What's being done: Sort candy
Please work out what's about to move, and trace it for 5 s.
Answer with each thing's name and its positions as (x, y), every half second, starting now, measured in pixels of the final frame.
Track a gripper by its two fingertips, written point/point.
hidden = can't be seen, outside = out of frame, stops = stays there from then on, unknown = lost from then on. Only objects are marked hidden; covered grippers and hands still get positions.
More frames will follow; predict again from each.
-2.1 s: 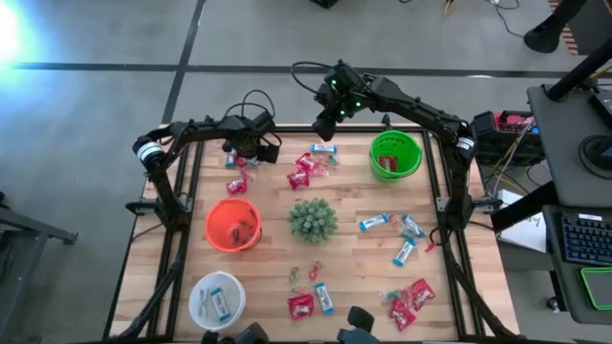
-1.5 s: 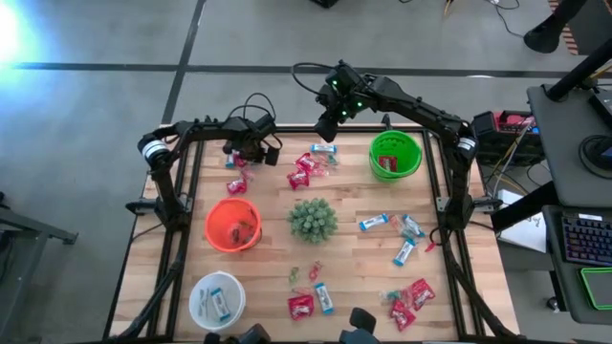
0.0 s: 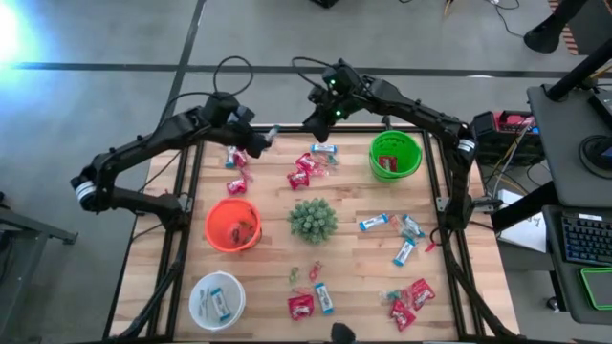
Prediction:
blue and white candy bar: (271, 137) (260, 153) (250, 170) (236, 188) (211, 213) (211, 250) (213, 274) (219, 294) (224, 309) (225, 304) (226, 299)
robot's left gripper: (270, 144)/(270, 144) (270, 151)/(270, 151) (264, 157)/(264, 158) (229, 199)/(229, 199) (207, 223)/(207, 223) (206, 255)/(206, 255) (201, 281)/(201, 281) (199, 300)/(197, 303) (204, 295)/(198, 304) (234, 260)/(231, 270) (241, 234)/(238, 244)
robot's right gripper: (300, 130)/(303, 125) (281, 145)/(282, 138) (274, 152)/(275, 146) (275, 151)/(276, 145) (275, 145)/(277, 140) (274, 145)/(277, 140) (274, 145)/(277, 141) (274, 145)/(278, 141) (280, 139)/(282, 136) (289, 148)/(292, 143) (312, 154)/(317, 149)

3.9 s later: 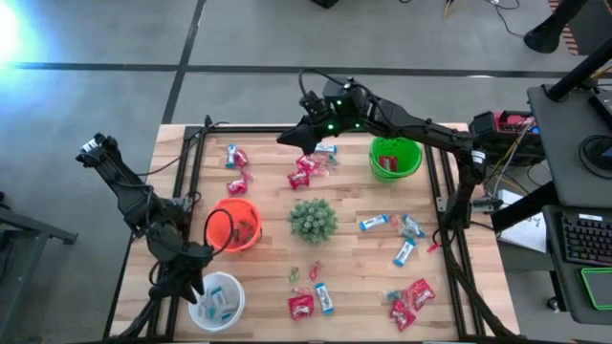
blue and white candy bar: (224, 310) (225, 305) (226, 300) stops
robot's left gripper: (201, 297)/(195, 305) (231, 265)/(227, 275) (241, 237)/(238, 247) (238, 217)/(236, 228) (234, 192)/(233, 204) (227, 185)/(227, 197) (224, 181)/(223, 192) (221, 178)/(221, 189) (218, 186)/(217, 197) (214, 184)/(213, 195) (211, 182)/(210, 193)
robot's right gripper: (278, 140)/(281, 137) (288, 146)/(291, 142) (303, 153)/(306, 148) (345, 155)/(350, 149) (349, 189)/(354, 182) (343, 224)/(349, 216) (335, 251)/(340, 243) (332, 275)/(337, 267) (326, 278)/(333, 272) (320, 294)/(327, 289) (324, 304)/(331, 299)

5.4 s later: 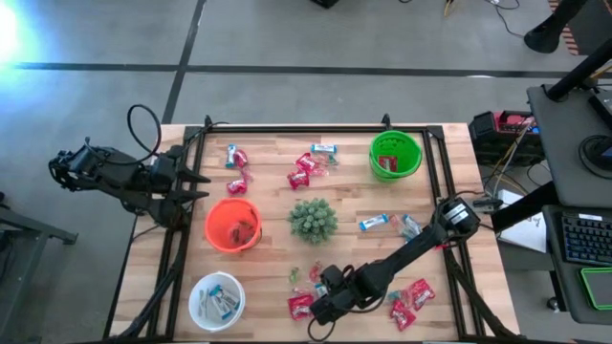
blue and white candy bar: (323, 298) (323, 298) (324, 297) (324, 297) (324, 296) (307, 283) (273, 239) (260, 217) (257, 211) stops
robot's left gripper: (212, 182)/(210, 194) (212, 182)/(211, 194) (212, 182)/(210, 194) (212, 182)/(210, 193) (212, 182)/(211, 193) (212, 178)/(211, 192) (227, 190)/(226, 201) (243, 195)/(242, 206) (252, 200)/(251, 213) (264, 200)/(263, 213) (263, 203)/(263, 203)
robot's right gripper: (324, 305)/(331, 299) (325, 304)/(332, 298) (324, 304)/(331, 299) (321, 306)/(327, 302) (324, 305)/(325, 305) (307, 291)/(307, 290) (273, 243)/(273, 243) (256, 218)/(256, 218) stops

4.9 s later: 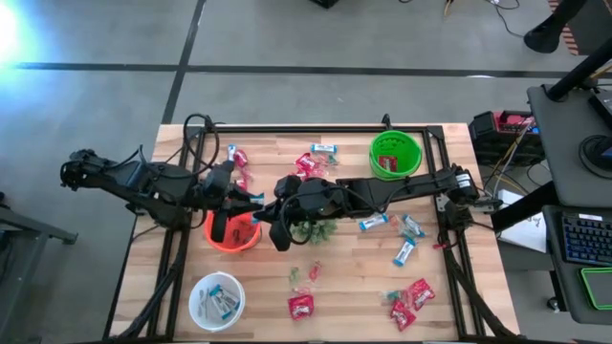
blue and white candy bar: (257, 208) (244, 220) (215, 250) (193, 278) (199, 286) (212, 294) (221, 299) stops
robot's left gripper: (263, 202)/(263, 203) (260, 204)/(260, 204) (216, 259)/(216, 259) (197, 282)/(197, 283) (205, 290)/(205, 290) (212, 292)/(207, 296) (217, 285)/(211, 291) (225, 242)/(222, 250) (215, 191)/(216, 198) (208, 172)/(210, 180) (204, 162)/(207, 169)
robot's right gripper: (256, 214)/(256, 214) (255, 218)/(258, 209) (273, 212)/(279, 202) (275, 206)/(282, 198) (275, 205)/(282, 197) (275, 204)/(282, 197) (281, 197)/(289, 190) (286, 174)/(293, 167) (295, 158)/(299, 150) (296, 163)/(298, 155) (298, 177)/(297, 168)

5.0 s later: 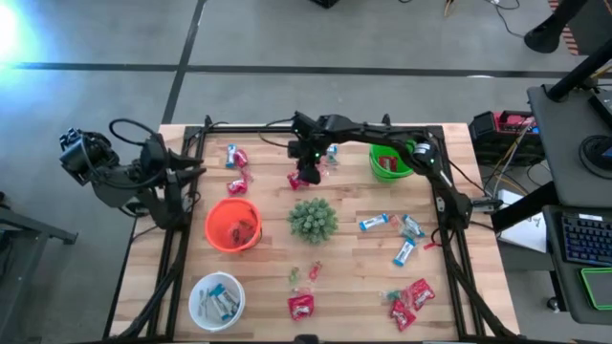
red candy packet: (298, 179) (298, 179) (299, 178) (299, 171) hidden hidden hidden hidden (384, 159) (388, 161) (392, 165)
robot's left gripper: (204, 162)/(207, 169) (203, 162)/(206, 168) (204, 162)/(206, 168) (203, 161)/(206, 168) (198, 157)/(201, 163) (190, 150)/(192, 156) (188, 146)/(190, 153) (186, 142)/(189, 148) stops
robot's right gripper: (298, 177)/(297, 168) (299, 178)/(298, 170) (300, 179)/(300, 172) (300, 173)/(300, 172) (289, 154)/(289, 154) (319, 137)/(319, 137) (342, 129)/(342, 129) (370, 130)/(370, 130) (392, 146)/(393, 146) (401, 146)/(401, 146) (398, 147)/(404, 143)

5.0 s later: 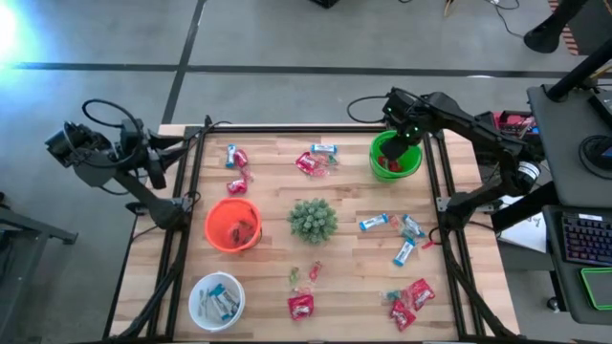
robot's left gripper: (186, 140)/(190, 148) (192, 144)/(198, 150) (210, 164)/(213, 172) (207, 175)/(207, 184) (206, 173)/(207, 181) (206, 164)/(208, 173) (206, 161)/(208, 170) (209, 164)/(211, 172) (212, 166)/(215, 175) stops
robot's right gripper: (398, 147)/(404, 143) (395, 145)/(401, 140) (395, 145)/(401, 141) (377, 142)/(383, 138) (337, 120)/(341, 115) (328, 123)/(333, 115) (322, 135)/(328, 130) (321, 152)/(328, 146) (323, 163)/(329, 157) (328, 157)/(335, 151) (329, 163)/(336, 158)

